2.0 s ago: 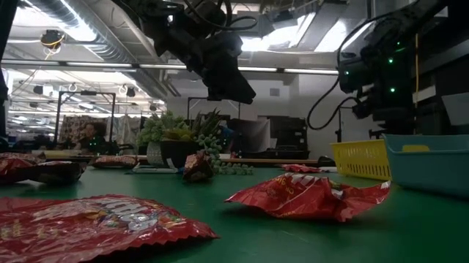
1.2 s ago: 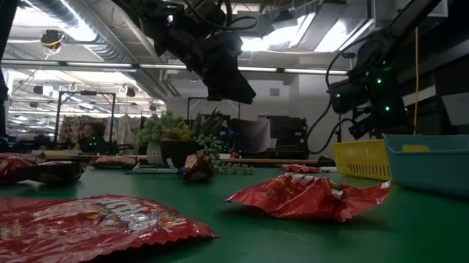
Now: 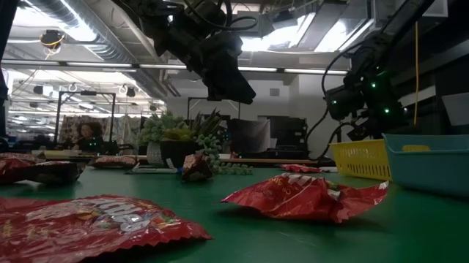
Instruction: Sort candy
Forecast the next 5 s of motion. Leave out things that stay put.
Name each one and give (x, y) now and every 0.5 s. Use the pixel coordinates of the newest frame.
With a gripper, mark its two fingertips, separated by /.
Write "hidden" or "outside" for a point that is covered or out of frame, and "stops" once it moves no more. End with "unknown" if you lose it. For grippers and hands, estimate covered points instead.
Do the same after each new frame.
blue and white gum pack: hidden hidden (384, 106) (425, 81) (445, 63) hidden hidden hidden hidden hidden hidden
robot's right gripper: (410, 177)/(407, 175) (396, 152)/(394, 152) (375, 103)/(377, 110) (424, 77)/(418, 88) outside/(451, 70) outside/(437, 77) (398, 90)/(382, 102) (332, 116)/(331, 119) (323, 147)/(325, 148) (325, 162)/(329, 161) (324, 167)/(328, 165)

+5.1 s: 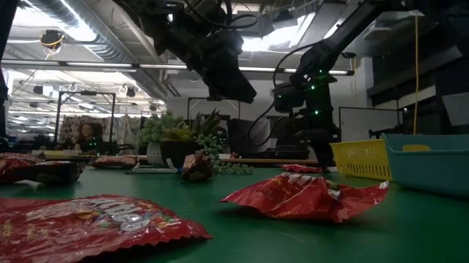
blue and white gum pack: (330, 169) (330, 169) (330, 169) (329, 169) (327, 164) (330, 150) (344, 126) (358, 102) (409, 88) (434, 84) (435, 103)
robot's left gripper: (253, 101)/(255, 95) (257, 97)/(258, 91) (257, 97)/(258, 91) (257, 97)/(258, 91) (257, 97)/(259, 91) (257, 97)/(259, 91) (257, 98)/(258, 92) (250, 103)/(249, 96) (244, 99)/(241, 87) (233, 97)/(230, 81) (203, 116)/(202, 104)
robot's right gripper: (324, 169)/(328, 166) (325, 173)/(328, 170) (326, 173)/(329, 171) (327, 172)/(329, 171) (316, 160)/(317, 159) (318, 149)/(320, 149) (322, 120)/(322, 122) (347, 95)/(342, 99) (410, 79)/(396, 85) (432, 69)/(411, 77) (437, 67)/(415, 76)

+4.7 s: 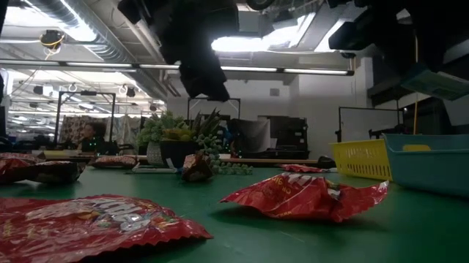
blue and white gum pack: (436, 83) (434, 116) (432, 137) hidden hidden hidden hidden hidden hidden hidden hidden
brown wrapped candy bar: (197, 167) (197, 167) (197, 167) (197, 167) (204, 167) (231, 154) (269, 121) (300, 95) (299, 96) (298, 99) (320, 110)
robot's left gripper: (225, 98)/(220, 83) (198, 120)/(197, 107) (190, 131)/(199, 123) (188, 153)/(201, 148) (190, 174)/(203, 171) (229, 159)/(232, 157) (289, 107)/(289, 106) (297, 94)/(298, 94) (298, 94)/(298, 94) (297, 94)/(297, 94) (295, 100)/(300, 91)
robot's right gripper: (437, 66)/(415, 76) (437, 67)/(415, 76) (458, 61)/(406, 82) outside/(416, 83) (460, 68)/(409, 84) (407, 82)/(368, 87) (339, 82)/(308, 77) (331, 81)/(298, 73) (319, 78)/(309, 75) (312, 80)/(311, 79) (327, 88)/(327, 88)

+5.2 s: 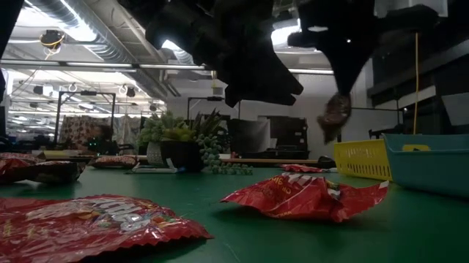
brown wrapped candy bar: (335, 117) (384, 115) (379, 113) (374, 110) (376, 118) hidden hidden hidden hidden hidden hidden
brown wrapped candy bar: (53, 172) (53, 172) (53, 172) (53, 172) (53, 172) (53, 172) (53, 172) (53, 172) (53, 172) (69, 173) (137, 165)
robot's left gripper: (294, 101)/(300, 91) (294, 101)/(299, 91) (295, 89)/(300, 79) (274, 65)/(277, 53) (209, 73)/(207, 62) (161, 96)/(153, 85) (122, 104)/(88, 93) (90, 151)/(36, 150) (78, 180)/(22, 182) (75, 181)/(44, 183) (150, 171)/(131, 177)
robot's right gripper: (346, 93)/(346, 93) (396, 92)/(396, 92) (413, 97)/(413, 97) (394, 89)/(394, 89) (392, 91)/(391, 91) (400, 91)/(386, 92) (400, 91)/(385, 92) (398, 91)/(383, 92) (398, 90)/(383, 92) (386, 87)/(373, 91) (354, 64)/(341, 76)

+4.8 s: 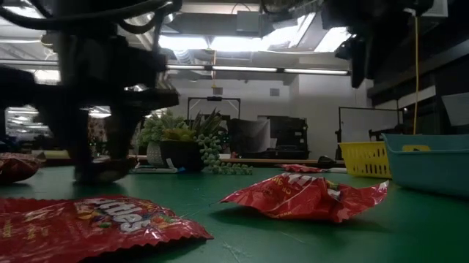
brown wrapped candy bar: (104, 171) (186, 156) (243, 112) (289, 77) (293, 73) (296, 71) (317, 66) (373, 79) (401, 104) hidden hidden
robot's left gripper: (116, 177)/(92, 182) (210, 147)/(200, 153) (287, 94)/(288, 89) (303, 67)/(305, 58) (307, 58)/(309, 48) (305, 63)/(308, 54) (301, 69)/(309, 55) (301, 70)/(309, 55) (301, 70)/(309, 55) (301, 70)/(309, 55) (285, 49)/(292, 32)
robot's right gripper: (369, 75)/(356, 84) (333, 51)/(320, 64) (316, 32)/(297, 45) (310, 31)/(289, 39) (306, 34)/(295, 38) (303, 39)/(301, 39) (317, 43)/(316, 43) (375, 60)/(374, 60) (405, 90)/(401, 91) (400, 92)/(387, 93) (348, 89)/(337, 87)

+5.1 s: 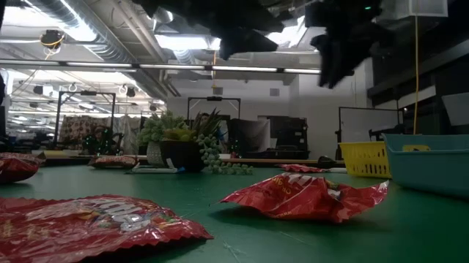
red Skittles bag: (301, 168) (301, 168) (301, 168) (301, 166) (302, 160) (302, 154) (342, 101) (381, 50) hidden hidden hidden
robot's left gripper: (278, 46)/(283, 30) (261, 48)/(264, 32) (259, 54)/(263, 40) stops
robot's right gripper: (329, 85)/(321, 84) (300, 95)/(300, 94) (293, 147)/(304, 145) (296, 170)/(310, 167) (300, 173)/(308, 171) (300, 157)/(303, 158) (301, 98)/(301, 100) (427, 3)/(423, 10) outside outside outside

